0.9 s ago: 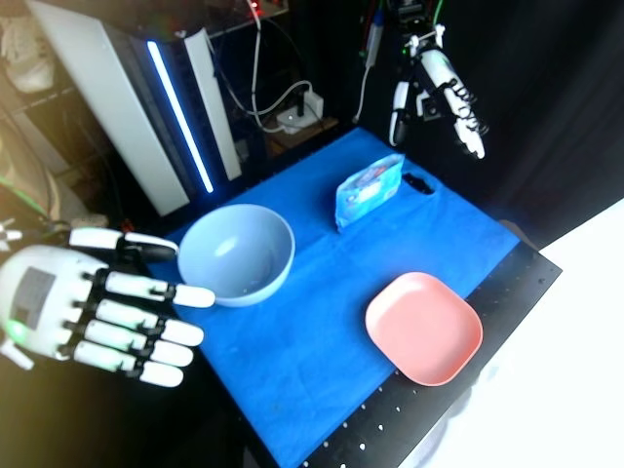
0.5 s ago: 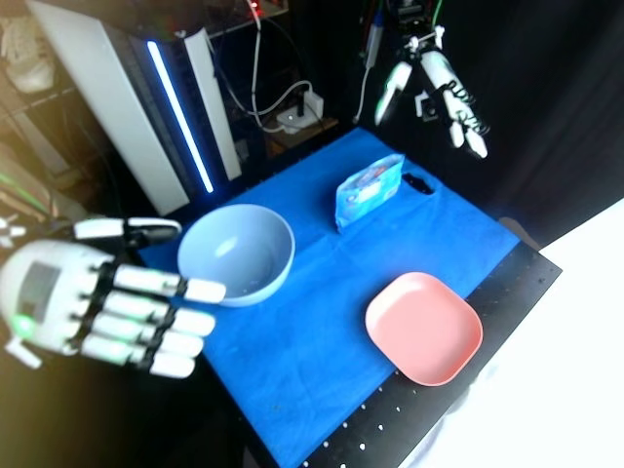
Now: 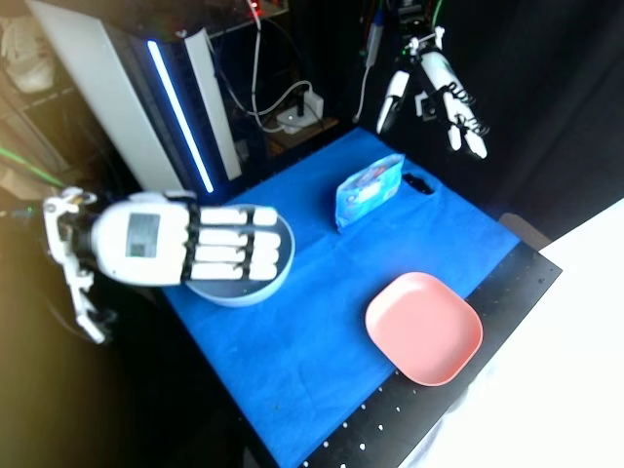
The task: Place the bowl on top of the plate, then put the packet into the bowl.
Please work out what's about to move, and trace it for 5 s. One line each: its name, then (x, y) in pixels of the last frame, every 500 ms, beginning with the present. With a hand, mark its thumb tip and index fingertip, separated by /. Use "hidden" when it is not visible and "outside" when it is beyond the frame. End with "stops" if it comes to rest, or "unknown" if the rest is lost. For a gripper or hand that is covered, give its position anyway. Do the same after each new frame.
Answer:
light blue bowl: (236, 254) (240, 256) (243, 265) (256, 262) (318, 254) (375, 270) (423, 303) (441, 304) (443, 293) (437, 303) (432, 313)
left robot hand: (207, 209)/(275, 216) (200, 241)/(272, 251) (210, 246)/(267, 246) (223, 239)/(278, 234) (280, 228)/(329, 222) (335, 241)/(376, 236) (381, 269)/(415, 266) (392, 273)/(425, 270) (393, 264)/(425, 260) (384, 250)/(436, 261) (362, 231)/(431, 253)
right robot hand: (379, 132)/(484, 156) (374, 132)/(479, 160) (376, 130)/(477, 161) (378, 132)/(477, 161) (376, 133)/(475, 163) (373, 135)/(473, 166) (372, 137)/(471, 169) (371, 137)/(471, 170) (370, 137)/(469, 171) (370, 138)/(468, 172) (369, 140)/(463, 173)

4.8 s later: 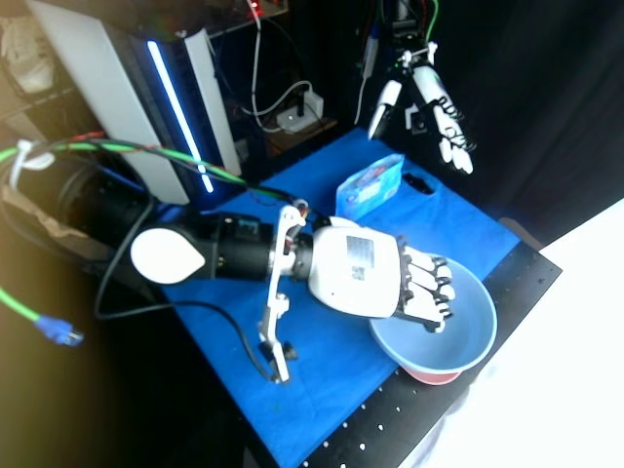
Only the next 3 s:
blue plastic packet: (369, 192) (369, 192) (373, 191) (393, 187) (413, 183) (427, 228) (438, 305)
left robot hand: (377, 242)/(444, 263) (338, 214)/(413, 238) (302, 196)/(382, 221) (284, 213)/(352, 241) (265, 230)/(322, 260) (259, 235)/(311, 270) (261, 233)/(313, 274)
right robot hand: (371, 138)/(468, 172) (366, 143)/(456, 175) (367, 147)/(445, 179) (393, 147)/(445, 182) (419, 146)/(444, 186) (428, 194)/(456, 240) (426, 273)/(478, 328)

